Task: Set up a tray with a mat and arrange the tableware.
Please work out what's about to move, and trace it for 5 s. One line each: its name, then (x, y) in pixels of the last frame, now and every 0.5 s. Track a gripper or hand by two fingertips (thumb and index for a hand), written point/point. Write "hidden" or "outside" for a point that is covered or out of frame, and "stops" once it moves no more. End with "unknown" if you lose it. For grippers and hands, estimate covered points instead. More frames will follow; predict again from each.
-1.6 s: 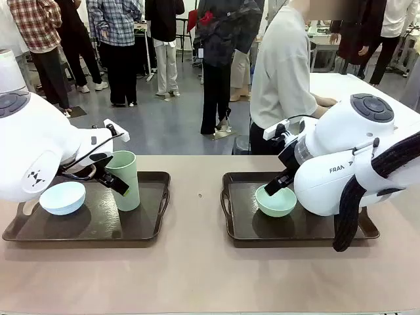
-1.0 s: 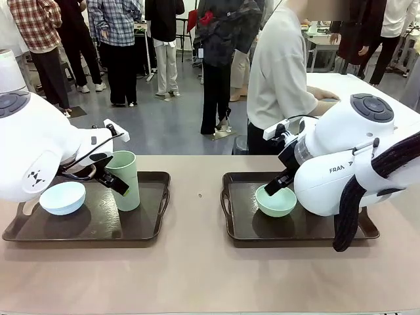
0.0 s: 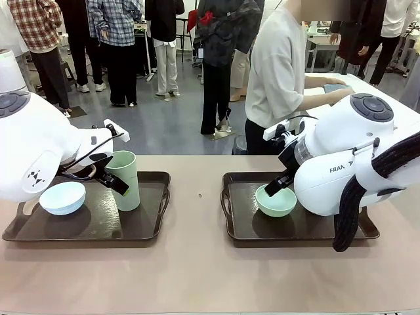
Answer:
light blue cloth mat: (337, 90) (322, 97) (299, 103) (237, 103) (176, 103) (146, 107) (129, 119) (108, 131) (107, 132) stops
hand on the left: (351, 89)/(356, 93) (322, 94)/(324, 99) (286, 98)/(286, 103) (227, 95)/(224, 98) (169, 93)/(163, 93) (142, 96)/(137, 96) (121, 105)/(115, 104) (91, 118)/(82, 119) (88, 122)/(78, 123) (86, 124)/(75, 126) (89, 124)/(79, 125)
hand on the right: (335, 83)/(346, 85) (326, 91)/(335, 92) (308, 97)/(314, 98) (251, 97)/(254, 100) (194, 97)/(194, 102) (161, 103)/(161, 109) (149, 116)/(150, 123) (133, 125)/(138, 131) (133, 124)/(138, 130) (133, 124)/(139, 130) (137, 125)/(142, 131)
robot's left gripper: (125, 193)/(104, 179) (99, 187)/(77, 171) (51, 193)/(30, 173) (54, 190)/(33, 172) (23, 166)/(13, 164) outside outside outside stops
robot's right gripper: (290, 178)/(268, 193) (304, 185)/(278, 198) (343, 196)/(313, 213) (349, 193)/(318, 210) (397, 169)/(377, 161) outside outside outside outside stops

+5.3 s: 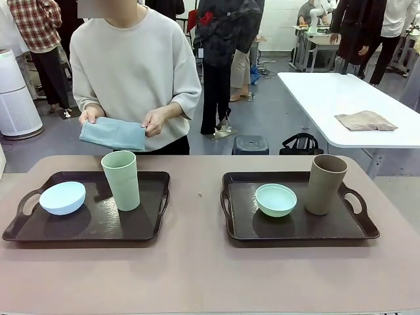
light blue cloth mat: (114, 134) (116, 129) (101, 132) (116, 129) (131, 126) (132, 128) (138, 130) (137, 133) (137, 133) (138, 136) (129, 130)
hand on the left: (93, 123)/(83, 123) (96, 114)/(85, 116) (96, 106)/(86, 109) (112, 105)/(104, 109) (127, 104)/(123, 110) (131, 101)/(125, 106) (131, 95)/(128, 104) (131, 101)/(125, 109) (127, 103)/(124, 110) (108, 105)/(106, 111) (88, 94)/(87, 101)
hand on the right: (142, 126)/(146, 132) (144, 127)/(148, 133) (141, 125)/(138, 131) (142, 113)/(138, 124) (143, 101)/(138, 116) (138, 107)/(139, 114) (138, 102)/(141, 110) (133, 101)/(136, 108) (138, 104)/(140, 110) (158, 109)/(160, 114) (171, 111)/(172, 118)
robot's left gripper: outside outside outside outside outside outside outside (18, 147)/outside (33, 160)/outside (40, 158)/(6, 159) (41, 157)/(7, 158)
robot's right gripper: outside outside outside (361, 128)/(348, 131) (249, 127)/(232, 143) (233, 130)/(216, 138) (232, 131)/(215, 141) (190, 137)/(176, 138) (174, 159)/(170, 172) (163, 149)/(160, 165) (161, 150)/(158, 167)

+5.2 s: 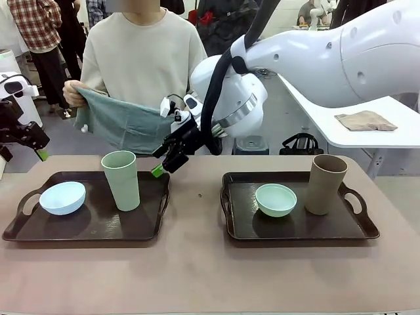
light green cup: (122, 180) (122, 180) (122, 180) (122, 180) (122, 180) (121, 180) (119, 181) (117, 182) (115, 182) (112, 177) (109, 172)
pale blue bowl: (62, 198) (62, 198) (62, 198) (62, 198) (62, 198) (62, 198) (62, 198) (62, 198) (62, 198) (60, 195) (57, 192)
light blue cloth mat: (123, 125) (129, 120) (130, 115) (137, 112) (138, 107) (123, 119) (124, 120) (125, 121) (126, 122) (124, 121) (122, 119)
hand on the left: (80, 87)/(79, 94) (103, 71)/(105, 78) (122, 74)/(121, 81) (120, 80)/(124, 85) (116, 84)/(121, 89) (112, 79)/(115, 85) (115, 80)/(116, 85) (118, 80)/(116, 86) (121, 81)/(116, 87) (99, 80)/(96, 87) (78, 80)/(76, 88)
hand on the right: (175, 112)/(176, 119) (162, 109)/(159, 117) (131, 81)/(123, 86) (132, 76)/(128, 79) (145, 75)/(141, 78) (147, 80)/(142, 83) (142, 82)/(137, 85) (138, 83)/(131, 87) (133, 85)/(125, 89) (152, 89)/(149, 94) (171, 92)/(172, 99)
robot's left gripper: (44, 159)/(11, 159) (46, 164)/(13, 164) (52, 170)/(20, 168) (61, 178)/(32, 172) (55, 183)/(25, 178) (54, 190)/(25, 186) (57, 193)/(28, 189) (55, 196)/(46, 195) (53, 193)/(51, 193) (52, 192)/(51, 192) (45, 192)/(44, 192)
robot's right gripper: (155, 156)/(154, 172) (148, 166)/(144, 182) (139, 169)/(135, 188) (145, 169)/(140, 188) (133, 180)/(129, 198) (125, 180)/(121, 197) (119, 181)/(116, 198) (115, 185)/(115, 196) (115, 185)/(115, 197) (115, 188)/(115, 194) (114, 176)/(113, 192)

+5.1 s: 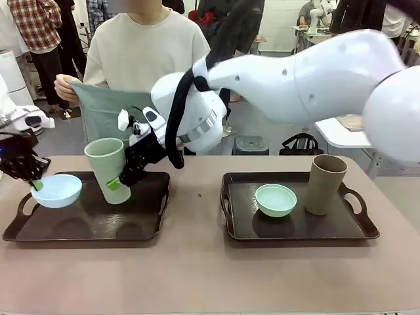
light green cup: (108, 171) (95, 156) (80, 146) (80, 146) (80, 146) (80, 146) (80, 146) (80, 146) (80, 146) (88, 152) (104, 167)
pale blue bowl: (56, 191) (34, 170) (20, 161) (20, 161) (20, 161) (20, 161) (20, 161) (20, 161) (20, 161) (25, 169) (39, 182)
light blue cloth mat: (121, 119) (119, 121) (100, 150) (94, 177) (88, 202) (86, 215) stops
hand on the left: (73, 79)/(72, 88) (49, 85)/(48, 95) (13, 134)/(7, 141) (6, 179)/(3, 187) (3, 208)/(1, 217) (27, 181)/(19, 191) (60, 170)/(50, 171) outside outside outside outside
hand on the right: (175, 93)/(177, 100) (180, 98)/(181, 106) (161, 151)/(162, 158) (155, 186)/(153, 195) (152, 208)/(151, 218) (162, 184)/(167, 192) (172, 164)/(177, 168) (190, 156)/(194, 160) (198, 158)/(202, 164) (191, 158)/(195, 165) (192, 157)/(196, 163)
robot's left gripper: (40, 189)/(39, 189) (5, 158)/(3, 158) outside outside outside outside outside outside outside (0, 167)/outside (20, 181)/(18, 182)
robot's right gripper: (111, 172)/(110, 188) (99, 154)/(96, 174) (87, 147)/(84, 168) (88, 147)/(85, 169) (88, 147)/(85, 169) (88, 147)/(85, 169) (88, 147)/(85, 169) (88, 147)/(85, 169) (88, 147)/(85, 169) (92, 152)/(89, 173) (108, 169)/(105, 187)

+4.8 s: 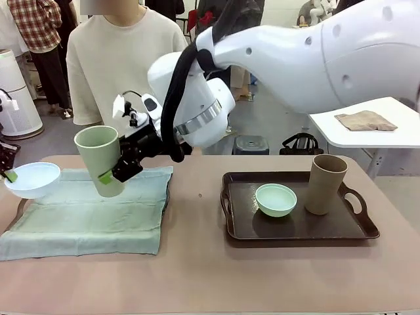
light green cup: (101, 161) (108, 177) (114, 181) (117, 184) (120, 187) (123, 189) (126, 190) (127, 190) (129, 190) (132, 189) (134, 188)
pale blue bowl: (32, 180) (50, 184) (65, 188) (67, 193) (69, 198) stops
hand on the left: outside (100, 158)/(98, 165) (120, 159)/(117, 166) outside outside outside outside (331, 128)/(331, 133) (345, 122)/(345, 127) (354, 119)/(355, 126) (363, 117)/(364, 124)
hand on the right: (192, 157)/(196, 163) outside outside outside (238, 144)/(242, 147) (255, 137)/(259, 138) (275, 128)/(280, 128) (303, 114)/(308, 111) (321, 109)/(328, 107) (335, 109)/(342, 109) (348, 108)/(357, 110)
robot's left gripper: (12, 179)/(11, 180) (31, 184)/(30, 184) (48, 188)/(47, 188) (51, 190)/(50, 190) (59, 197)/(46, 198) (60, 195)/(40, 196) (52, 189)/(31, 191) (49, 184)/(21, 187) (42, 172)/(13, 172) (38, 172)/(10, 169) (54, 148)/(16, 141)
robot's right gripper: (104, 161)/(101, 180) (109, 178)/(106, 195) (115, 182)/(112, 199) (120, 187)/(121, 206) (121, 185)/(121, 206) (130, 183)/(127, 203) (136, 171)/(133, 191) (140, 169)/(136, 189) (159, 166)/(146, 184) (188, 169)/(166, 185) (254, 148)/(217, 163)

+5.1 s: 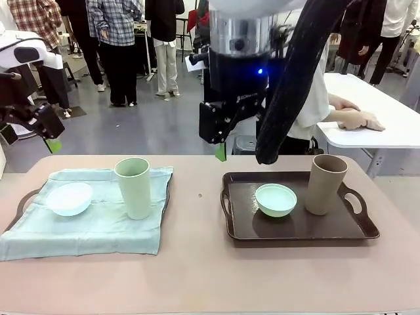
beige cloth mat: (362, 121) (357, 115) (344, 114) (319, 119) (290, 125) (277, 129) (283, 133) (286, 135) (282, 135) stops
hand on the left: (365, 117)/(366, 124) (355, 109)/(356, 116) (338, 105)/(338, 113) (305, 109)/(308, 117) (275, 112)/(275, 120) (255, 116)/(253, 125) (257, 120)/(254, 131) (259, 122)/(257, 132) (256, 121)/(253, 132) stops
hand on the right: (351, 108)/(360, 110) (347, 103)/(355, 104) (337, 100)/(345, 102) (315, 105)/(323, 108) (297, 112)/(303, 114) (285, 117)/(294, 118) (295, 120)/(305, 121) (301, 122)/(310, 124) (297, 122)/(306, 124) stops
robot's left gripper: (54, 151)/(15, 143) (53, 151)/(14, 143) (54, 151)/(15, 143) (52, 150)/(13, 143) (43, 141)/(6, 144) outside outside outside outside outside outside
robot's right gripper: (260, 142)/(221, 158) (252, 147)/(215, 163) (252, 147)/(215, 163) (290, 150)/(250, 161) (378, 141)/(333, 137) outside/(399, 123) outside outside outside outside outside

